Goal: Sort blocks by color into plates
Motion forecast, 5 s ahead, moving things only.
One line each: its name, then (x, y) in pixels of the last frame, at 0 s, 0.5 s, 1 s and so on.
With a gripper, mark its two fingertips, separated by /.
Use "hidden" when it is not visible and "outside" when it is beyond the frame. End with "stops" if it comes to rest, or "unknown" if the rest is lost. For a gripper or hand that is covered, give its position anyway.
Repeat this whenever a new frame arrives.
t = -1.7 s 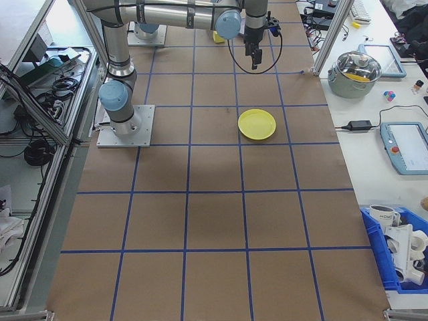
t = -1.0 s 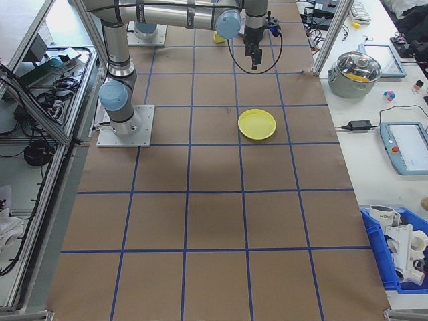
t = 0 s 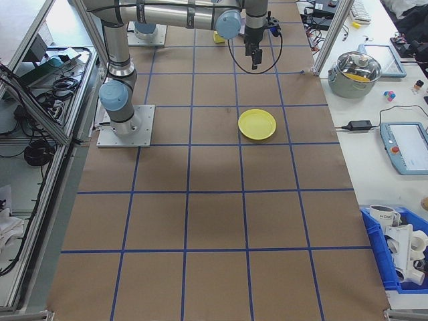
yellow block: (219, 36) (219, 36) (219, 36) (219, 36) (219, 36) (219, 36) (219, 35) (220, 37) (221, 43) (223, 57) (223, 65)
left gripper: outside outside outside (230, 29)/(233, 24) (225, 35)/(229, 30) (222, 38)/(226, 33) (222, 37)/(226, 33) (223, 39)/(226, 36) (224, 45)/(227, 42) (225, 58)/(229, 54) (229, 56)/(233, 52)

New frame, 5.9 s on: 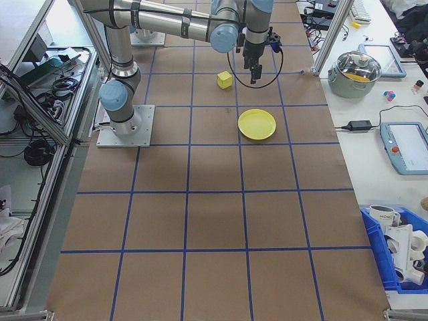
yellow block: (225, 80) (225, 80) (225, 80) (225, 80) (225, 80) (225, 80) (225, 79) (227, 77) (234, 83) (246, 95) (257, 106)
right gripper: (253, 84)/(258, 78) (250, 73)/(255, 68) (244, 71)/(250, 66) (237, 76)/(242, 71) (230, 81)/(235, 76) (228, 82)/(233, 77) (228, 82)/(232, 77) (229, 80)/(233, 76) (237, 86)/(240, 82) (248, 98)/(251, 94) (259, 109)/(263, 105)

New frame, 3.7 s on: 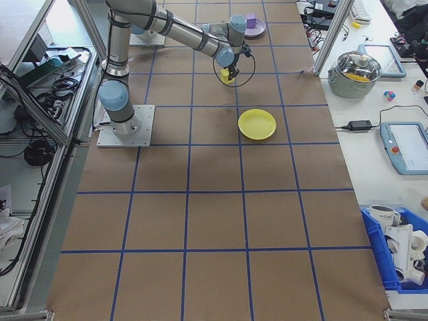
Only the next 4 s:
yellow block: (227, 76) (239, 88) (250, 99) (261, 111) (260, 117) (259, 120) stops
right gripper: (230, 80)/(233, 76) (241, 91)/(245, 87) (253, 103)/(256, 98) (263, 114)/(267, 109) (263, 119)/(267, 114) (257, 108)/(260, 103) (246, 84)/(247, 78) (237, 67)/(236, 61) (231, 64)/(230, 59)

